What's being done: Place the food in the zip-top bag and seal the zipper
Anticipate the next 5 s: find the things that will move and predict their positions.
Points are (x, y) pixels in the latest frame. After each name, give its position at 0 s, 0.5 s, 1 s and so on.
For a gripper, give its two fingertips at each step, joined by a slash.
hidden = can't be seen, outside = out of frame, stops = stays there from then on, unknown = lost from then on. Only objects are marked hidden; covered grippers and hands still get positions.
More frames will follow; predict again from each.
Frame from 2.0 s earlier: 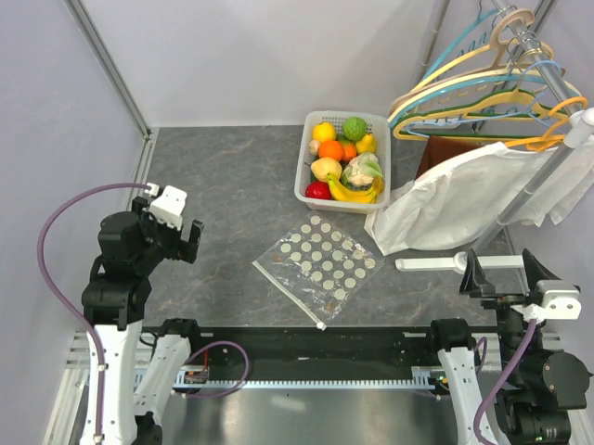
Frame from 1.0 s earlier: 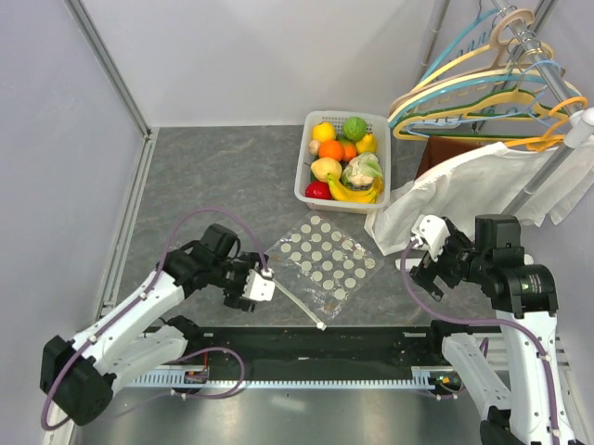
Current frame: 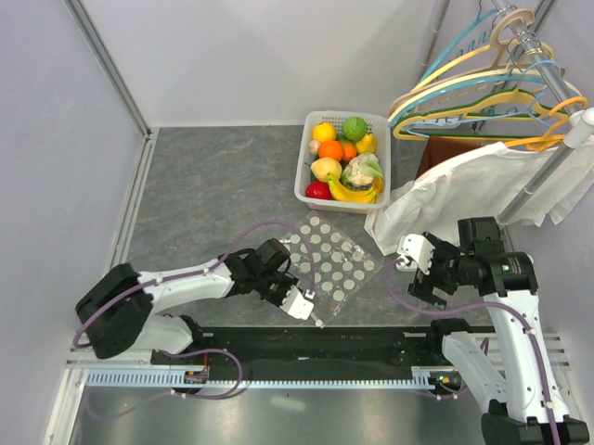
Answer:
clear polka-dot zip-top bag: (317, 267) (302, 265) (264, 237) (276, 249) (272, 266) (272, 275) (274, 279) (277, 275) (276, 276) (272, 273) (268, 275)
robot's left gripper: (294, 296)/(294, 296) (280, 290)/(280, 290) (255, 237)/(255, 237) (268, 247)/(268, 247) (267, 264)/(267, 264) (270, 274)/(270, 274) (273, 279)/(274, 283) (268, 275)/(271, 290) (265, 273)/(268, 286) (263, 262)/(266, 272) (265, 267)/(268, 278)
robot's right gripper: (416, 295)/(424, 261) (391, 302)/(388, 269) (329, 269)/(331, 234) (304, 249)/(311, 213) (296, 265)/(290, 228) (291, 275)/(285, 258) (289, 267)/(289, 267) (293, 267)/(292, 266) (295, 267)/(294, 266) (294, 269)/(294, 268) (289, 269)/(289, 268)

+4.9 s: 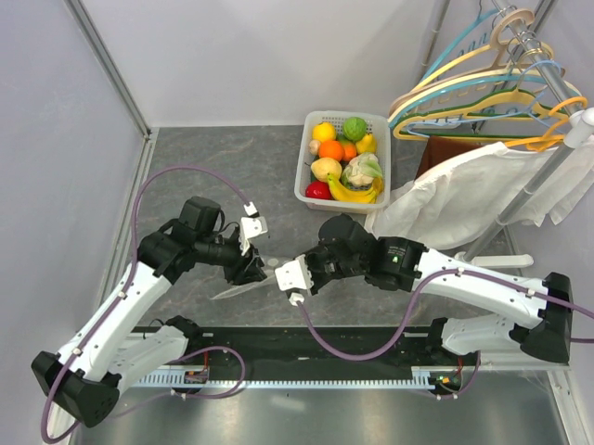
clear polka-dot zip-top bag: (268, 275) (261, 260) (235, 224) (224, 254) (240, 260) (241, 259) (243, 248) (241, 230) (232, 223) stops
robot's left gripper: (264, 265)/(267, 277) (269, 264)/(269, 264) (221, 208)/(221, 208) (261, 255)/(261, 255) (270, 257)/(270, 257) (268, 253)/(268, 253) (240, 220)/(240, 220) (238, 211)/(238, 211) (238, 206)/(238, 206) stops
robot's right gripper: (289, 268)/(289, 267) (292, 280)/(282, 245) (289, 275)/(281, 240) (282, 272)/(274, 251) (270, 279)/(261, 265) (272, 280)/(267, 273) (293, 281)/(289, 275) (276, 237)/(280, 206) (306, 186)/(326, 170) (324, 186)/(345, 175) (330, 185)/(339, 181)

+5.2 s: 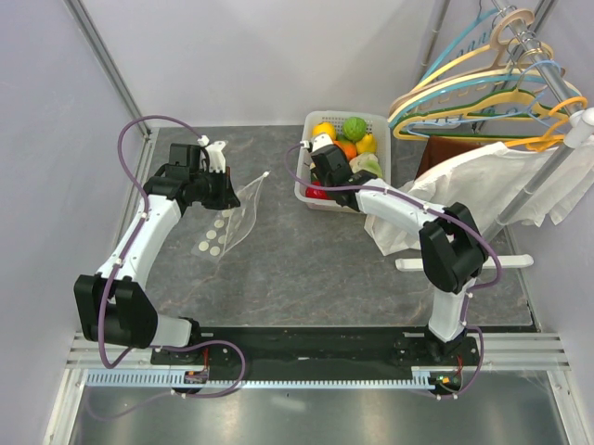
clear polka-dot zip-top bag: (230, 219) (230, 219) (233, 219) (241, 220) (245, 218) (248, 215) (252, 208) (257, 199) (259, 192) (259, 196) (252, 216)
yellow banana bunch: hidden (333, 175) (303, 170) (252, 186) (244, 198) (236, 211) (247, 207) (253, 203) (253, 205) (256, 210) (252, 225)
robot's right gripper: (336, 181)/(336, 181) (336, 162)/(337, 161) (298, 151)/(299, 151) (255, 181)/(255, 180) (243, 193)/(244, 193) (243, 197)/(243, 197) (254, 195)/(255, 194) (254, 202)/(254, 201) (246, 216)/(247, 215) (249, 219)/(249, 218) (252, 245)/(249, 214)

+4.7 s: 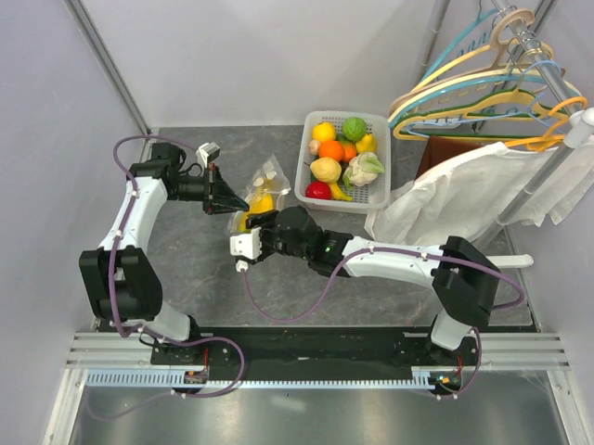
clear polka-dot zip-top bag: (259, 197) (248, 226) (235, 195) (228, 199) (230, 199) (233, 198) (233, 198) (233, 198) (233, 200) stops
yellow banana bunch: (257, 211) (249, 232) (232, 210) (226, 215) (228, 215) (230, 215) stops
pale yellow pear: (326, 169) (326, 169) hidden hidden hidden hidden hidden (286, 138) (246, 170) (242, 189) (242, 204)
robot's left gripper: (250, 208)/(250, 208) (244, 202)/(244, 202) (224, 167)/(224, 167) (218, 178)/(218, 178) (223, 181)/(223, 181) (227, 180)/(227, 180) (227, 180)/(227, 180) (227, 180)/(227, 180) (232, 181)/(232, 181) stops
robot's right gripper: (249, 236)/(249, 216) (253, 240)/(254, 206) (282, 183)/(301, 158) (300, 179)/(322, 161) (310, 182)/(333, 164) (317, 179)/(340, 162) (320, 172)/(337, 161) (295, 148)/(313, 137) (231, 180)/(243, 163) (242, 198)/(258, 185) (242, 208)/(267, 191)

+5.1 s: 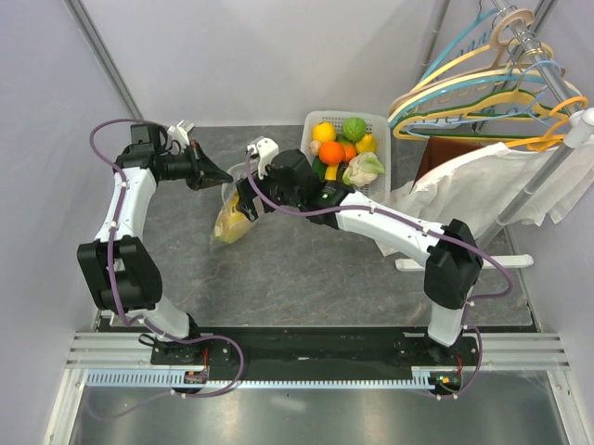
red apple: hidden (317, 191) (317, 191) (317, 191) (318, 191) (317, 182) (313, 161) (272, 163) (239, 175) (253, 179) (250, 190)
robot's right gripper: (239, 205)/(263, 187) (305, 156)/(332, 141) (318, 193)/(340, 179) (310, 195)/(330, 183) (316, 194)/(328, 188) (317, 179)/(329, 173) (313, 160)/(325, 153) (273, 163)/(284, 153) (240, 180)/(250, 168) (252, 183)/(264, 172) (245, 183)/(266, 167)

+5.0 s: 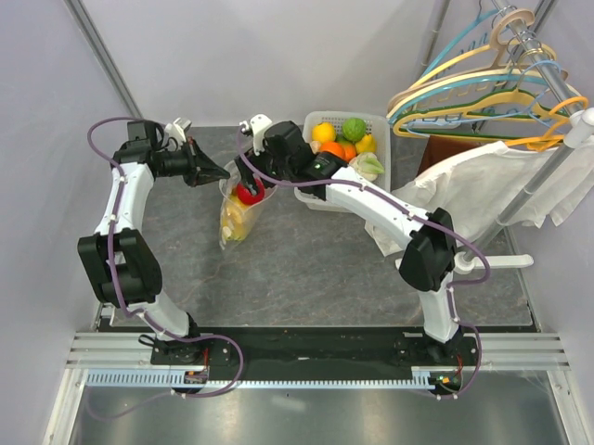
robot's right gripper: (243, 183)/(265, 166) (285, 146)/(311, 132) (323, 183)/(346, 163) (353, 190)/(355, 161) (361, 195)/(351, 168) (360, 188)/(349, 164) (355, 181)/(351, 171) (352, 176)/(348, 152) (352, 185)/(348, 158) (358, 188)/(351, 162) (357, 179)/(353, 164)

